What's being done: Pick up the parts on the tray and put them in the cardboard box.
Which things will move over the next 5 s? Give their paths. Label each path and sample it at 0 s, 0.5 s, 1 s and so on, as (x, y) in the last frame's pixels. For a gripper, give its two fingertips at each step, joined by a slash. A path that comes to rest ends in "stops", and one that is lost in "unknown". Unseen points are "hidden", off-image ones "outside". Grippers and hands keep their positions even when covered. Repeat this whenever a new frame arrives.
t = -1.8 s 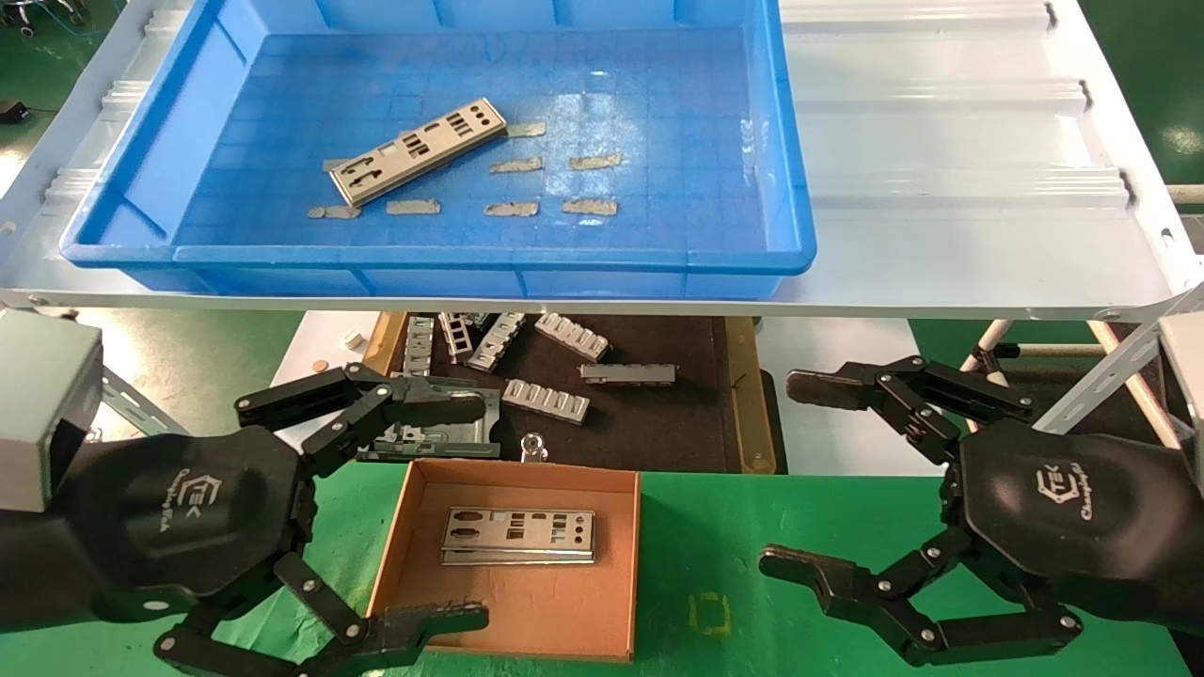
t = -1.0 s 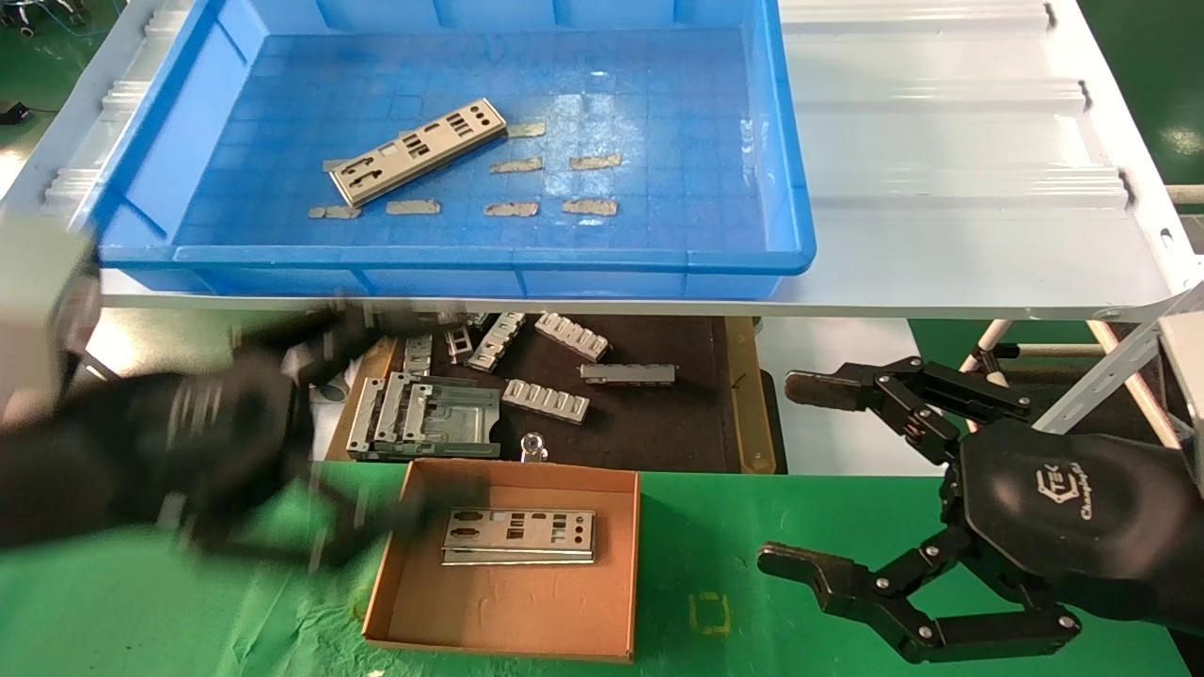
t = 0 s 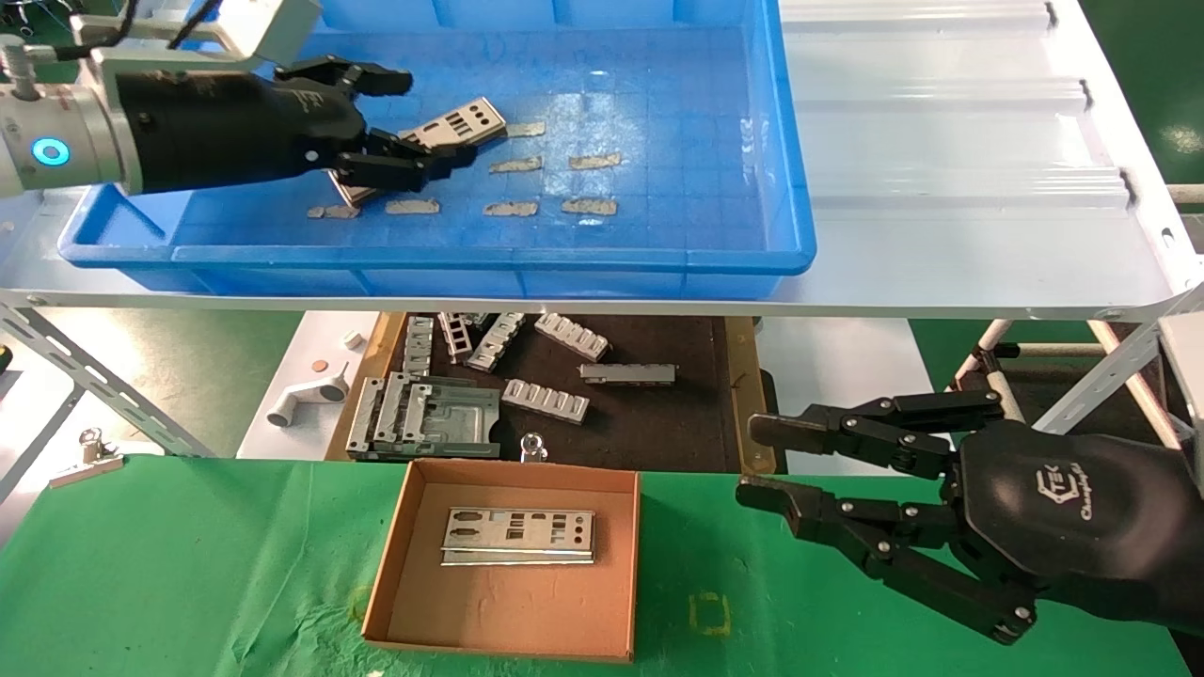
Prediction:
left gripper: (412, 81)/(476, 154) (420, 89)/(478, 156) (427, 98)/(480, 158) (428, 95)/(463, 137) (430, 92)/(447, 117) (431, 88)/(431, 96) (416, 92)/(443, 119) (401, 96)/(456, 141) (403, 102)/(464, 153) (417, 110)/(462, 147) (420, 103)/(455, 134)
right gripper: (749, 429)/(736, 491) (746, 441)/(738, 478) (743, 453)/(741, 464) stops

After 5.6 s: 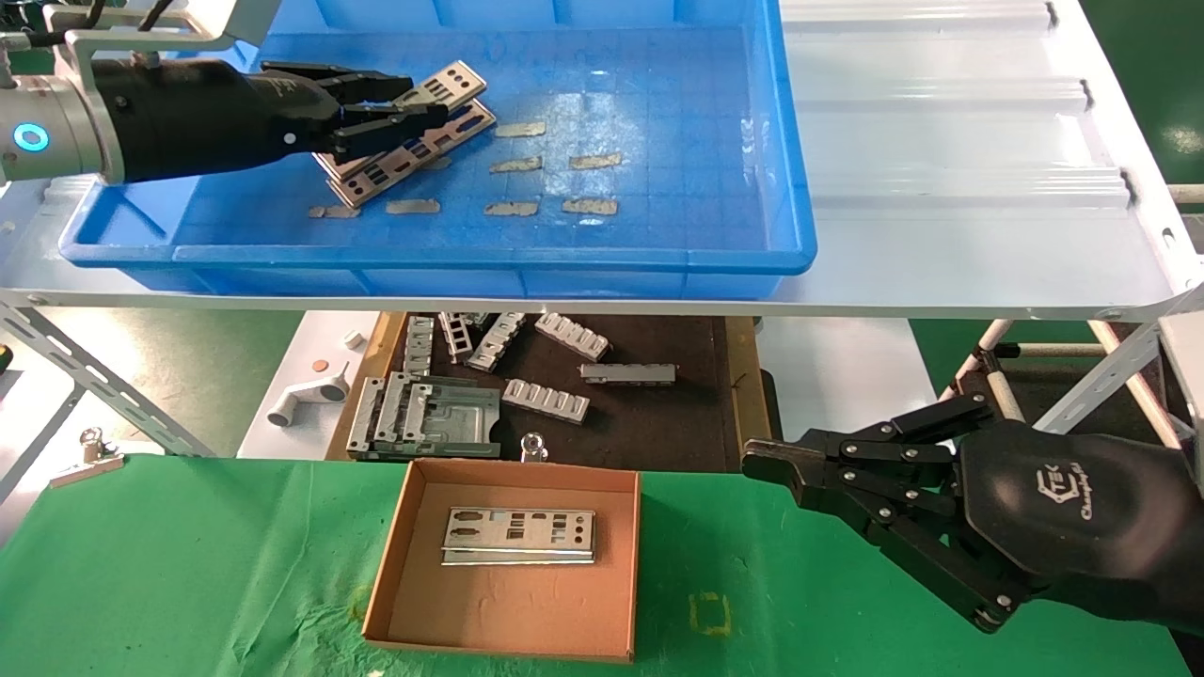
metal I/O shield plate: (397, 117) (405, 134) (406, 143) (406, 145) (406, 145) (406, 144) (404, 111) (425, 148) (464, 317) (504, 536) (507, 538)
left gripper: (412, 85)/(448, 115) (418, 100)/(452, 132) (414, 103)/(455, 138) (403, 99)/(457, 142) (412, 103)/(456, 139) (420, 104)/(454, 134) (421, 68)/(452, 101) (454, 105)/(473, 159) (499, 281)/(502, 344) (538, 508)/(527, 566) (543, 512)/(531, 566)

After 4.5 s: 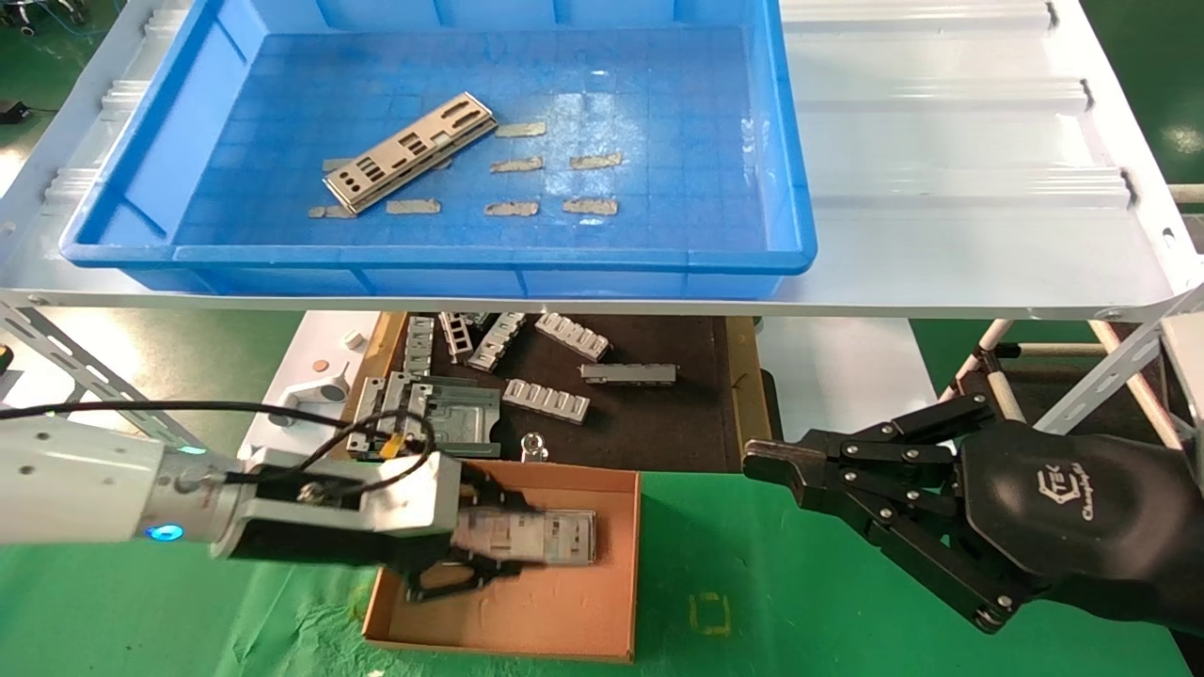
left gripper: (538, 508)/(527, 566) (543, 512)/(531, 566) (536, 498)/(535, 572) (543, 469)/(554, 575) (543, 436)/(561, 564) (526, 412)/(546, 564) (493, 407)/(499, 606) (481, 410)/(483, 623) stops
right gripper: (743, 453)/(741, 464) (743, 453)/(741, 464) (743, 453)/(741, 464) (743, 446)/(740, 471) (754, 419)/(739, 502) (772, 396)/(748, 537) (786, 386)/(759, 558) stops

